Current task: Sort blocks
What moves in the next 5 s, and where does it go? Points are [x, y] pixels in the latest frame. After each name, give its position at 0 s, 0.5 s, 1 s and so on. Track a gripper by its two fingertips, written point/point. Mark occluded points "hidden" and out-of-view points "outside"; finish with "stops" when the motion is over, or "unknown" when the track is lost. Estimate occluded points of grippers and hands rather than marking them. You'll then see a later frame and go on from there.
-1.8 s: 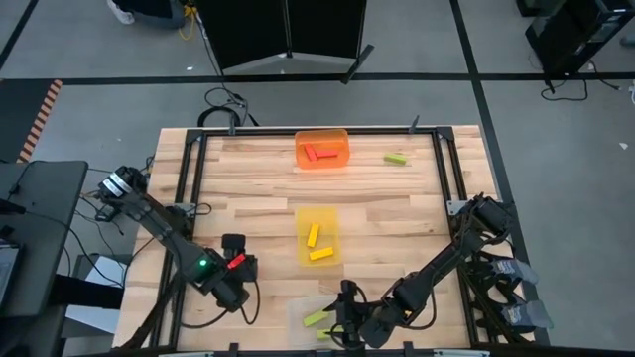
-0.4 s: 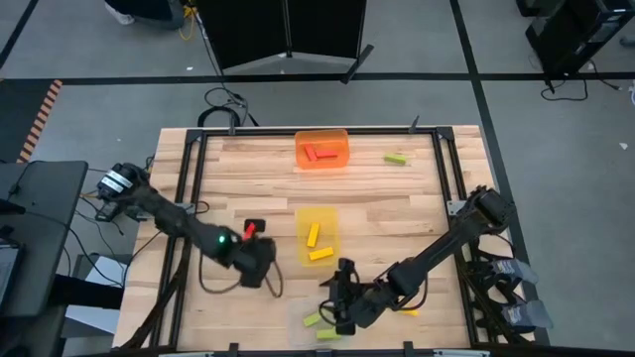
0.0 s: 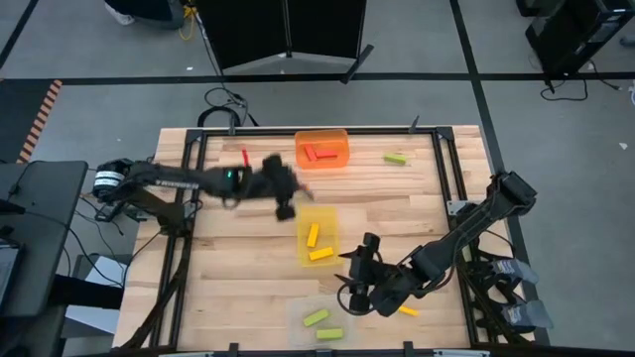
red block: [304, 188] [305, 148] hidden [321, 163] stops
yellow block: [408, 310] [408, 310] hidden [402, 308] hidden hidden [343, 257] [319, 245] stops
robot's left gripper: [298, 186]/[299, 189] [305, 146]/[306, 148] [314, 140]/[318, 148] [322, 140]/[325, 152] [313, 141]/[312, 157] [292, 148]/[292, 167] [308, 142]/[311, 156] [306, 130]/[310, 140] [338, 125]/[341, 134] [367, 144]/[370, 153] [373, 144]/[376, 154]
robot's right gripper: [335, 276]/[339, 258] [354, 267]/[360, 251] [369, 283]/[375, 267] [401, 322]/[408, 303] [402, 319]/[409, 301] [395, 300]/[397, 295] [336, 259]/[337, 254] [316, 249]/[318, 231] [347, 235]/[354, 217] [374, 234]/[381, 218] [382, 217]/[392, 204]

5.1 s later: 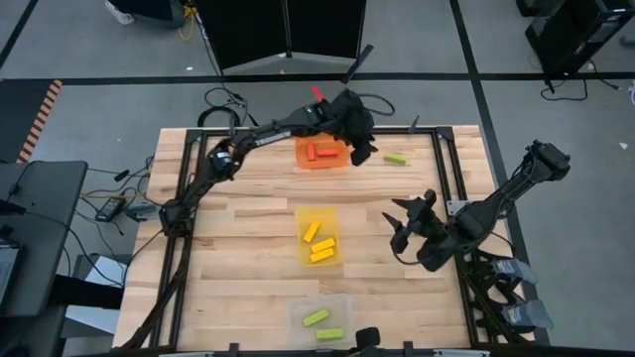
robot's left gripper: [373, 140]/[376, 150] [353, 114]/[355, 122] [318, 126]/[319, 133] [293, 155]/[294, 161] [294, 155]/[295, 161] [294, 162]/[294, 169] [289, 158]/[288, 165] stops
robot's right gripper: [383, 214]/[392, 201] [382, 197]/[392, 187] [386, 180]/[396, 171] [386, 164]/[397, 157] [391, 166]/[401, 159] [388, 171]/[397, 163] [387, 164]/[395, 155] [391, 160]/[399, 152] [391, 156]/[398, 148] [391, 160]/[398, 150] [392, 163]/[398, 153]

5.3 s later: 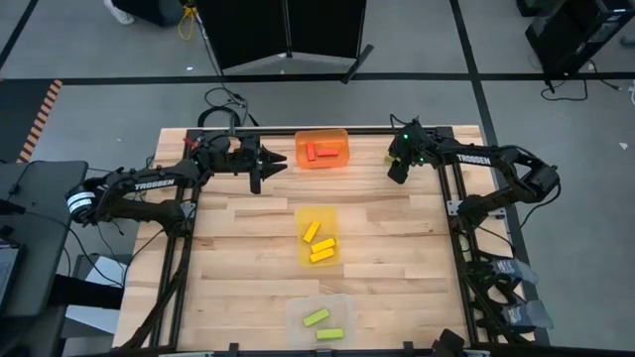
green block: [395, 159] [393, 159] hidden hidden hidden [323, 290] [316, 309] [313, 321] stops
robot's left gripper: [287, 158]/[287, 165] [287, 158]/[287, 166] [287, 158]/[287, 165] [287, 158]/[287, 165] [286, 153]/[287, 160] [286, 155]/[287, 161] [285, 158]/[284, 164] [266, 165]/[265, 169] [257, 184]/[257, 184] [258, 197]/[258, 197] [253, 206]/[253, 206]
robot's right gripper: [391, 163]/[397, 153] [386, 163]/[392, 153] [385, 162]/[387, 158] [377, 163]/[379, 160] [340, 193]/[341, 189] [325, 278]/[324, 273] [305, 322]/[304, 314] [308, 315]/[307, 314] [328, 264]/[328, 264] [375, 237]/[375, 237] [387, 235]/[387, 235]

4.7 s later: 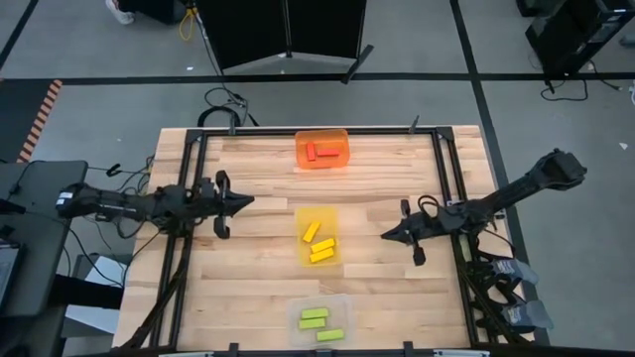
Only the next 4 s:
robot's left gripper: [255, 199]/[255, 199] [251, 209]/[251, 209] [252, 212]/[252, 212] [253, 215]/[253, 216] [248, 215]/[248, 216] [245, 206]/[245, 207] stops
robot's right gripper: [381, 237]/[381, 237] [394, 232]/[394, 232] [399, 228]/[399, 228] stops

